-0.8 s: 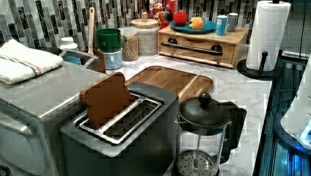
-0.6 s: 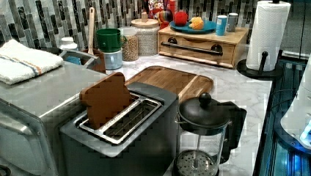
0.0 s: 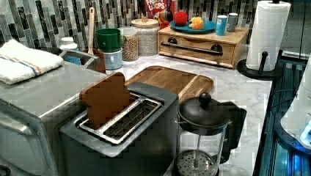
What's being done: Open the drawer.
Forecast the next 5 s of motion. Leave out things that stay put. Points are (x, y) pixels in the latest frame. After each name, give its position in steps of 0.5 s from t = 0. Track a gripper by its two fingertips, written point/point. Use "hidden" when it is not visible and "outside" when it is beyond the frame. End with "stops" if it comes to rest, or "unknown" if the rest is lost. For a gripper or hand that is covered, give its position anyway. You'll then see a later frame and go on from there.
black robot gripper: (142, 14)/(168, 11) (146, 23)/(166, 19) (167, 30)/(179, 24) (176, 28)/(188, 23) (175, 37)/(188, 30) (175, 45)/(187, 37) (176, 51)/(187, 43) (178, 56)/(188, 47) (179, 59)/(189, 50) (177, 58)/(188, 50) (173, 57)/(187, 51)

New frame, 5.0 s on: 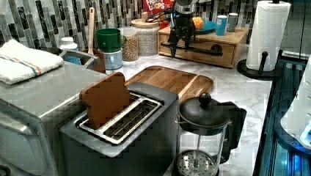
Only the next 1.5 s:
wooden drawer with black handle: (202, 44) (196, 50) (189, 56) (186, 58)
black robot gripper: (173, 57)/(187, 51) (160, 65)/(174, 58) (151, 74)/(165, 65) (148, 77)/(161, 69)

